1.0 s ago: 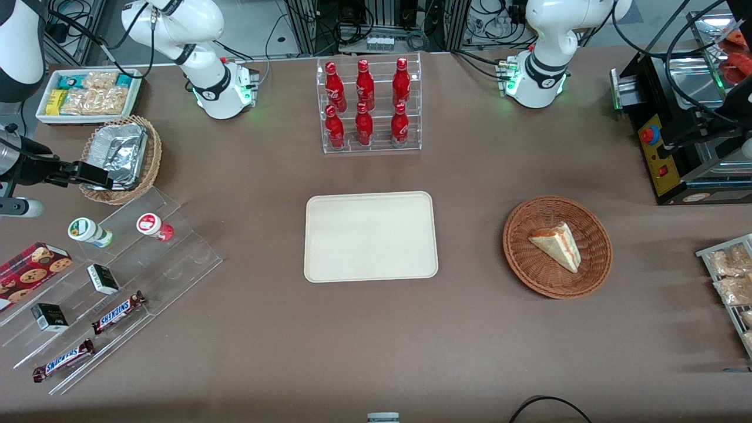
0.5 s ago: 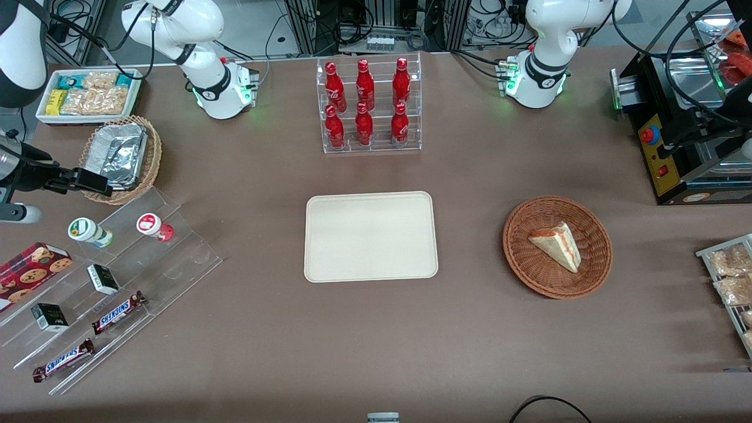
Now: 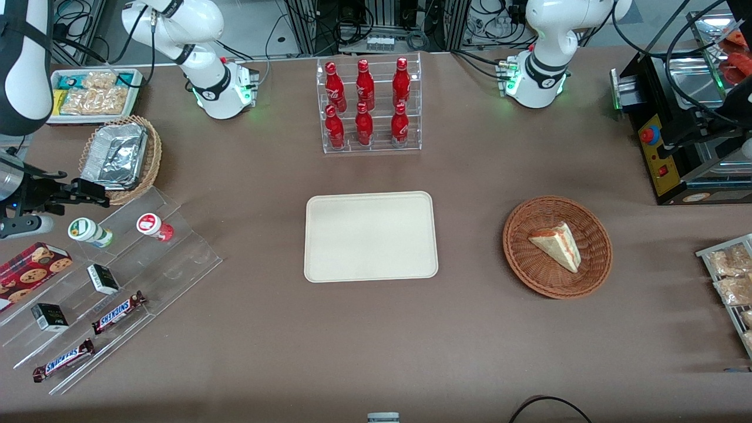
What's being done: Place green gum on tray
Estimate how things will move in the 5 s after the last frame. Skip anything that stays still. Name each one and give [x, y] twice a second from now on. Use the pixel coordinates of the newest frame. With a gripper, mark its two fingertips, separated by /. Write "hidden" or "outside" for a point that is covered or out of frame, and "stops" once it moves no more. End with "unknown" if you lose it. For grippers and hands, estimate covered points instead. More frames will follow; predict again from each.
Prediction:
green gum bottle with white lid: [90, 231] [90, 231] [90, 231] [90, 231] [90, 231] [92, 232] [95, 232] [126, 233] [185, 230] [241, 224] [266, 221]
gripper: [66, 211]/[107, 204] [47, 229]/[87, 209] [47, 239]/[82, 214] [54, 243]/[85, 218] [64, 242]/[94, 218] [76, 240]/[96, 224] [74, 240]/[93, 225] [109, 242]/[128, 227] [175, 236]/[195, 224] [227, 223]/[249, 214] [270, 219]/[292, 213]

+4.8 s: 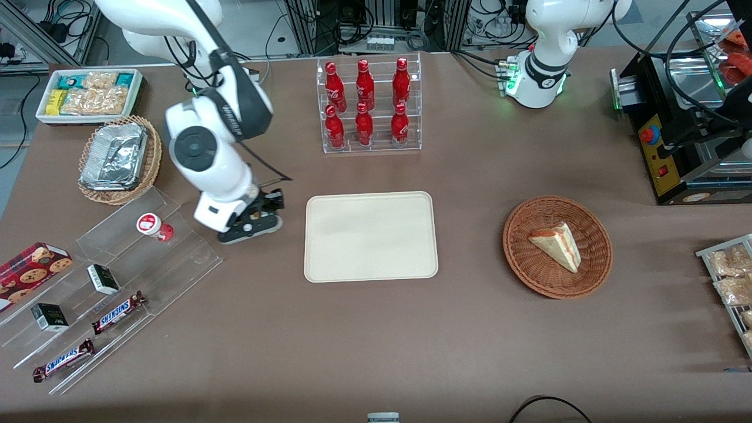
green gum bottle with white lid: [266, 221] hidden hidden hidden hidden hidden [367, 230] stops
gripper: [253, 221]/[274, 214] [296, 220]/[317, 216] [338, 218]/[358, 218] [357, 226]/[376, 226] [357, 230]/[377, 231] [352, 230]/[383, 231] [346, 229]/[378, 227] [306, 221]/[341, 215] [258, 230]/[295, 221] [186, 247]/[224, 235] [139, 236]/[178, 228]

